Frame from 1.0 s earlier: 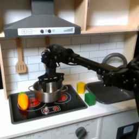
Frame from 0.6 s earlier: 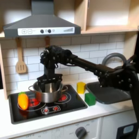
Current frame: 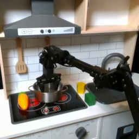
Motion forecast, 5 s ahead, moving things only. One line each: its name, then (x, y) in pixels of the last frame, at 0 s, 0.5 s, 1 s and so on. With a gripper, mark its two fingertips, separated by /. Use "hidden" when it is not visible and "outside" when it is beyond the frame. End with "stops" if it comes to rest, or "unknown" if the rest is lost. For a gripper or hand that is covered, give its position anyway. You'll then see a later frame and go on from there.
silver metal pot: (48, 91) (49, 91) (51, 91) (54, 91) (56, 91) stops
gripper: (43, 90)/(53, 87) (45, 91)/(55, 88) (49, 91)/(59, 88) (53, 92)/(63, 89) (55, 91)/(65, 89) (55, 91)/(65, 89) (55, 88)/(65, 85) (57, 83)/(68, 80) (67, 87)/(79, 84) (73, 93)/(85, 91) (73, 95)/(86, 93)

